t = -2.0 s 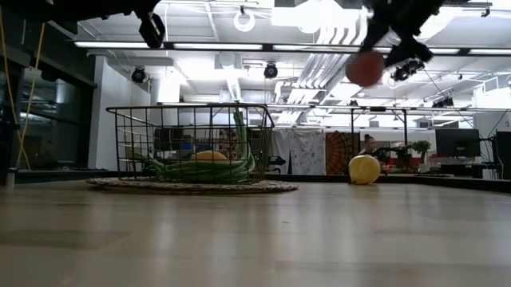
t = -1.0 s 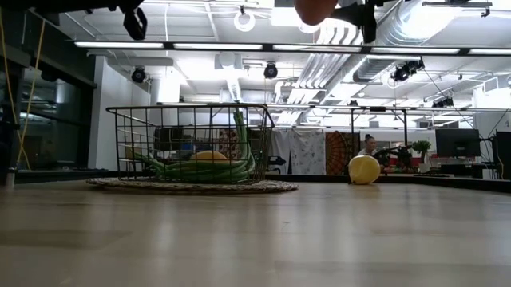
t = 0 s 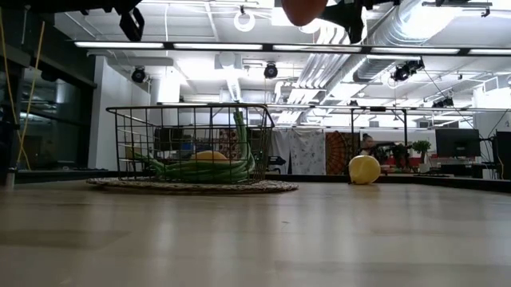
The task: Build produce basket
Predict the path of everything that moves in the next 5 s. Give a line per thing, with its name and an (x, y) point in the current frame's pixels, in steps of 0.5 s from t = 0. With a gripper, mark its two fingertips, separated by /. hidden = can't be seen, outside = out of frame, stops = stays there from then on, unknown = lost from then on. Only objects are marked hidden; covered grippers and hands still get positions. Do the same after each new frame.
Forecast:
pink peach: (303, 4) (233, 57) (188, 108) (181, 132) (185, 142) (180, 158) stops
robot's right gripper: outside/(306, 12) (228, 33)/(239, 52) (178, 99)/(195, 115) (177, 124)/(199, 140) (181, 127)/(203, 142) (172, 112)/(201, 137) (165, 75)/(191, 99) (191, 40)/(209, 66) (238, 22)/(246, 49) outside/(285, 12) outside

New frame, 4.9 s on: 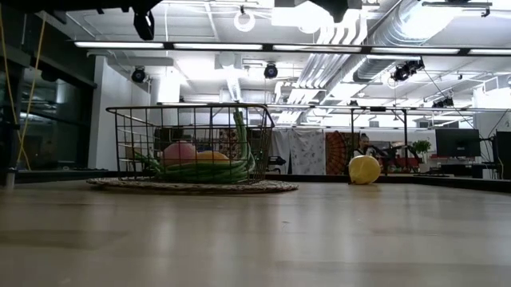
yellow pear: (364, 170) (364, 170) (363, 170) (357, 169) (354, 169) (350, 161) (332, 109) (313, 39) (310, 21) stops
robot's right gripper: outside (311, 43)/(333, 66) (344, 137)/(374, 140) (345, 159)/(374, 158) (341, 173)/(370, 173) (340, 172)/(365, 172) (319, 105)/(336, 110) (306, 21)/(315, 47) (304, 9)/(312, 34) stops

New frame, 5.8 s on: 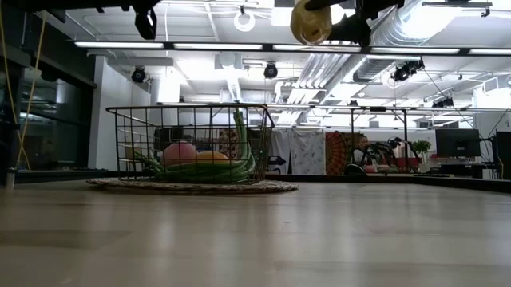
yellow pear: (311, 22) (311, 22) (311, 22) (311, 21) (311, 21) (311, 21) (311, 21) (304, 24) (270, 37) (208, 88) (210, 129)
robot's right gripper: (306, 11)/(313, 38) (307, 12)/(313, 38) (306, 11)/(313, 37) (306, 11)/(313, 37) (306, 10)/(312, 36) (306, 11)/(312, 36) (306, 10)/(312, 36) (306, 10)/(312, 36) (263, 30)/(277, 53) (199, 81)/(220, 94) (196, 123)/(221, 136)

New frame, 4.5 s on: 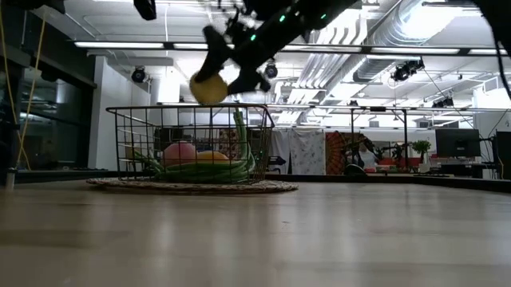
pink peach: (180, 158) (180, 158) (180, 158) (184, 158) (193, 158) stops
yellow pear: (208, 88) (210, 129) (210, 131) (215, 134) (226, 143) stops
wire basket: (191, 143) (191, 143) (191, 143) (194, 143) (205, 143) stops
robot's right gripper: (199, 81)/(220, 94) (196, 123)/(221, 136) (197, 123)/(221, 139) (202, 127)/(227, 142) (211, 134)/(242, 149) (209, 112)/(239, 125) (245, 74)/(267, 79) (308, 25)/(323, 48) outside/(327, 28) outside/(312, 16) outside/(312, 8)

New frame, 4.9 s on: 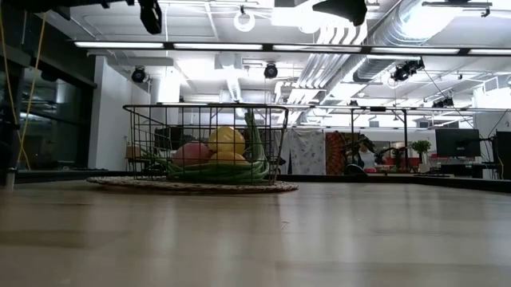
red-orange mango: hidden hidden hidden hidden hidden hidden hidden hidden (432, 64) (302, 6) (299, 6)
robot's right gripper: outside/(312, 9) outside/(314, 15) (464, 42)/outside outside outside outside outside outside (346, 34)/(363, 68) outside/(296, 9) outside/(294, 7)

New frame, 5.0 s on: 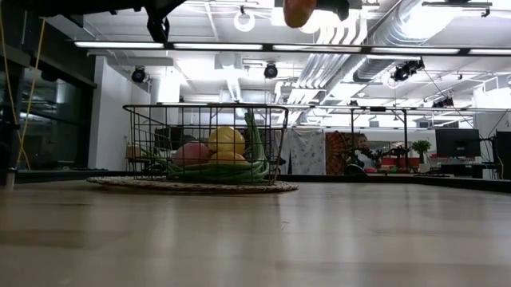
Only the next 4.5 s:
red-orange mango: (299, 6) (294, 0) (247, 0) (242, 2) (238, 4) (232, 7) (221, 16) (216, 19) (213, 19) (210, 19)
robot's left gripper: outside outside (228, 21)/outside (240, 30)/outside (240, 18)/outside (233, 24)/(230, 1) (224, 29)/(222, 9) (205, 18)/(203, 0) (210, 6)/outside (210, 34)/(209, 13)
robot's right gripper: outside/(294, 7) outside outside/(247, 2) outside/(237, 5) outside/(236, 6) outside/(241, 9) outside/(254, 19) (302, 25)/(304, 52) outside/(339, 31) outside/(340, 31)

